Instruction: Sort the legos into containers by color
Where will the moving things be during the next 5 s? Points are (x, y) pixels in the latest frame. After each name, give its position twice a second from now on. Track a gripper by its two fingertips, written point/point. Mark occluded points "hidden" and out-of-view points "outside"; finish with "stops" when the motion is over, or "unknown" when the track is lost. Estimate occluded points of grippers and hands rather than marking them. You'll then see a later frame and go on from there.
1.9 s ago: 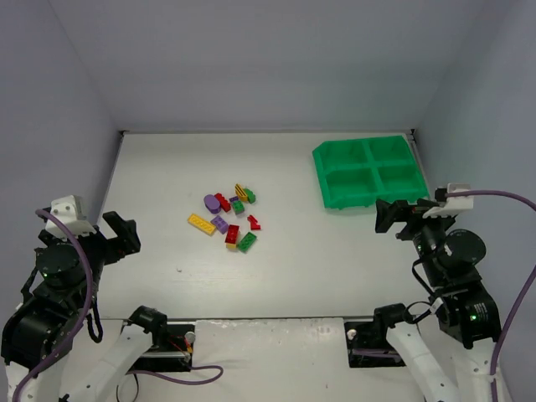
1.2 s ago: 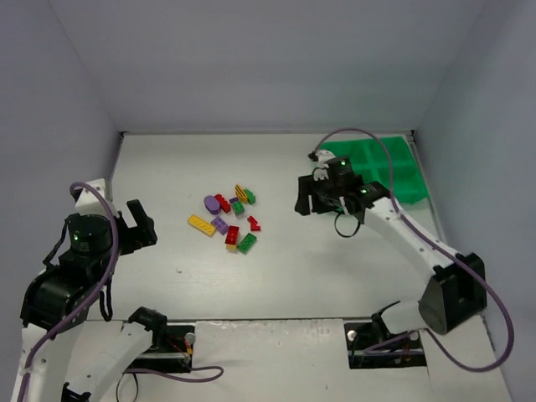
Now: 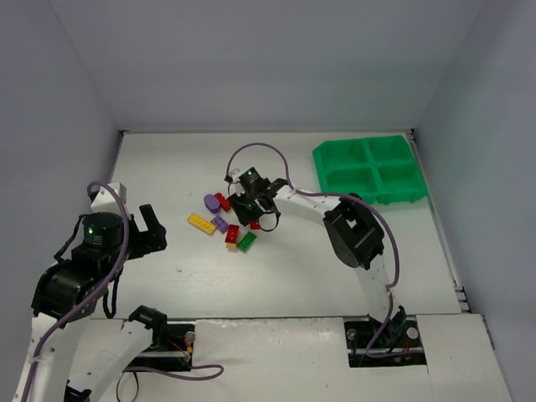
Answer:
small red lego: (252, 219) hidden hidden hidden (382, 150) (381, 156) stops
flat green lego: (246, 242) (246, 242) (246, 242) (246, 242) (246, 242) (246, 242) (246, 242) (248, 245) (252, 251) stops
robot's left gripper: (132, 235)/(164, 228) (132, 237)/(164, 230) (135, 237)/(166, 230) (144, 228)/(174, 222) (147, 226)/(177, 218) (141, 231)/(172, 223) (144, 235)/(174, 229) (143, 239)/(173, 234) (142, 241)/(172, 235) (142, 241)/(172, 236) (146, 237)/(176, 230)
robot's right gripper: (244, 222)/(252, 216) (253, 219)/(253, 218) (308, 144)/(310, 143) (371, 130)/(373, 131) (375, 141)/(388, 144) (347, 140)/(357, 141) (251, 208)/(265, 202) (246, 234)/(260, 227) (247, 231)/(258, 226) (257, 224)/(263, 221) (371, 126)/(378, 127)

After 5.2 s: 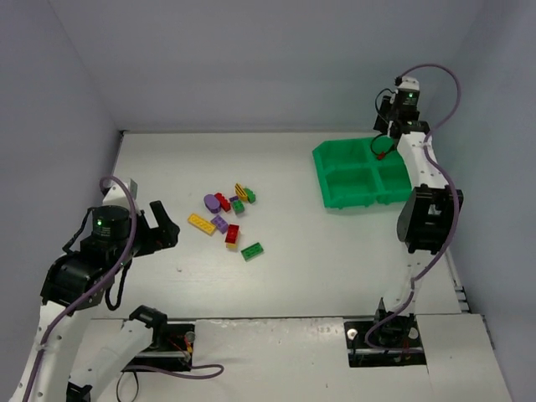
robot's left gripper: (148, 234)/(178, 228) (148, 230)/(178, 222) (146, 231)/(176, 223) (144, 237)/(173, 230) (144, 243)/(172, 234) (146, 242)/(175, 234) (148, 243)/(176, 235) (147, 245)/(175, 236) (149, 246)/(176, 237) (151, 248)/(178, 239) (155, 249)/(181, 241)
robot's right gripper: (379, 125)/(385, 126) (374, 151)/(386, 153) (332, 136)/(341, 136) (243, 189)/(248, 186) (225, 203)/(232, 197) (227, 224)/(240, 220) (229, 236)/(242, 234) (226, 235)/(236, 233) (224, 235)/(236, 233) (225, 234)/(231, 233) (241, 230)/(247, 229)

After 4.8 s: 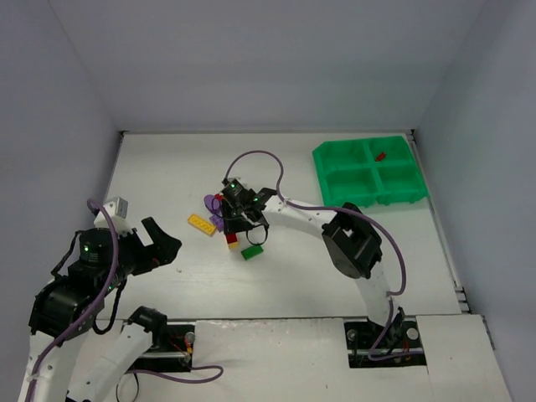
rounded red lego: (230, 234) (252, 225) (252, 224) (252, 224) (252, 224) (252, 224) (252, 224) (250, 201) (254, 190) (260, 186) (262, 184)
curved yellow lego: (232, 240) (253, 230) (253, 229) (253, 229) (253, 229) (253, 229) (253, 229) (244, 205) (245, 193) (251, 189) (252, 188)
robot's left gripper: (153, 249)/(180, 241) (157, 248)/(184, 239) (159, 245)/(186, 237) (159, 245)/(186, 237) (159, 246)/(185, 237) (159, 246)/(185, 238) (159, 246)/(185, 238) (178, 238)/(201, 231) (219, 201)/(233, 200) (239, 191)/(249, 190) (247, 187)/(254, 187)
robot's right gripper: (230, 232)/(236, 231) (248, 223)/(263, 221) (240, 216)/(257, 213) (249, 226)/(264, 223) (250, 222)/(256, 221) (247, 223)/(259, 221) (250, 225)/(256, 223) (244, 212)/(251, 210) (250, 194)/(254, 193) (259, 185)/(261, 184) (262, 182)/(261, 182)

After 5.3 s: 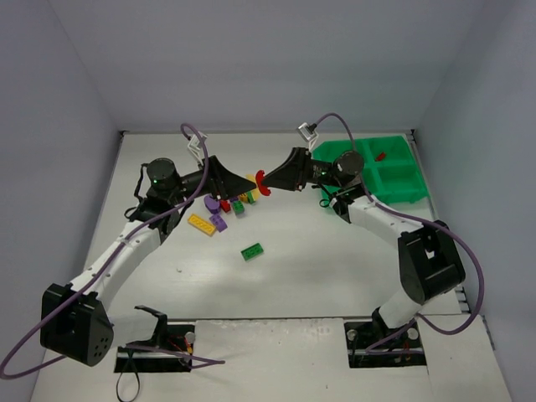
rounded red lego: (263, 183) (263, 183) (263, 183) (263, 183) (287, 175) (346, 142) (382, 133) (388, 144) hidden (399, 154) (399, 154)
curved yellow lego: (253, 187) (253, 187) (253, 187) (253, 187) (249, 186) (237, 196) (227, 203) (224, 205) (225, 204) (232, 197) (237, 190)
robot's left gripper: (249, 185)/(254, 186) (250, 184)/(253, 185) (251, 184)/(253, 185) (251, 184)/(253, 185) (245, 181)/(247, 182) (232, 195)/(236, 195) (220, 203)/(225, 203) (219, 204)/(224, 204) (220, 203)/(225, 203) (228, 194)/(232, 194) (235, 187)/(239, 185)
robot's right gripper: (262, 183)/(261, 182) (261, 183)/(261, 183) (261, 183)/(261, 183) (262, 183)/(261, 182) (283, 178)/(283, 178) (360, 118)/(366, 119) (384, 143)/(391, 144) (379, 139)/(394, 143) (360, 136)/(373, 138) (281, 182)/(292, 176) (244, 203)/(255, 192)

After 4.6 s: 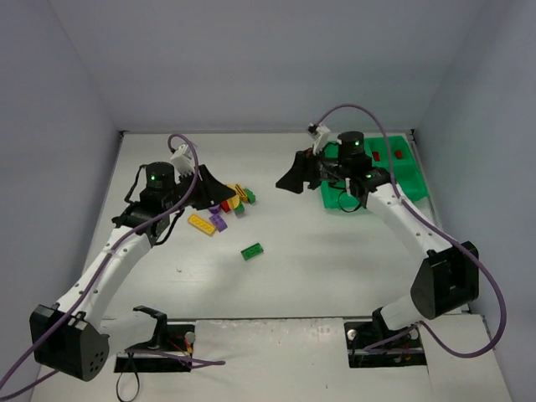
curved yellow lego: (233, 196) (237, 189) (239, 186) (240, 186) (258, 171) hidden hidden (348, 163) stops
robot's left gripper: (228, 194)/(232, 193) (235, 187)/(239, 185) (235, 187)/(239, 184) (237, 186)/(240, 183) (223, 192)/(240, 181) (195, 206)/(217, 200) (190, 217)/(213, 211) (190, 222)/(213, 214) (182, 223)/(205, 214) (171, 229)/(195, 220) (163, 239)/(187, 229)
robot's right gripper: (277, 185)/(288, 179) (242, 202)/(253, 191) (236, 193)/(245, 186) (241, 191)/(244, 188) (257, 180)/(261, 178) (321, 160)/(325, 160) (337, 150)/(342, 151) (337, 151)/(345, 151) (267, 157)/(272, 154) (223, 208)/(231, 200) (223, 205)/(230, 198)

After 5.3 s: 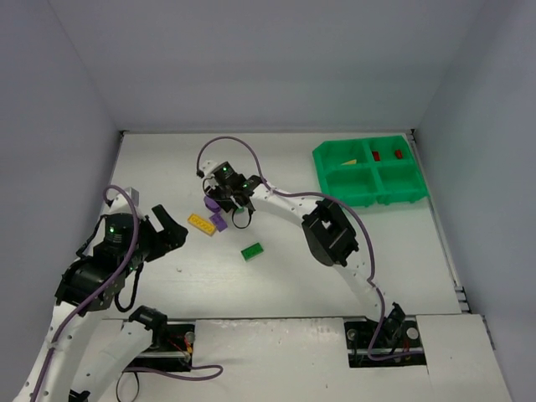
long red lego: hidden hidden hidden hidden (234, 177) (240, 169) (239, 171) (241, 169) (291, 150) (321, 138) hidden
oval purple lego: (212, 203) (209, 206) (211, 195) (221, 177) (227, 181) (232, 174) (230, 175) (230, 174) (230, 185) (227, 195) (223, 202)
robot's left gripper: (161, 241)/(185, 230) (162, 241)/(185, 230) (172, 233)/(194, 221) (205, 198)/(223, 188) (213, 186)/(230, 177) (217, 182)/(232, 173) (223, 177)/(232, 171) (227, 177)/(231, 175) (226, 181)/(230, 179) (221, 203)/(225, 201) (218, 205)/(222, 203)
robot's right gripper: (225, 204)/(229, 199) (223, 208)/(225, 205) (227, 197)/(230, 193) (239, 186)/(243, 183) (240, 187)/(244, 184) (243, 182)/(247, 180) (241, 183)/(245, 181) (241, 183)/(245, 180) (279, 165)/(283, 163) (363, 139)/(368, 140) (382, 151)/(386, 152)

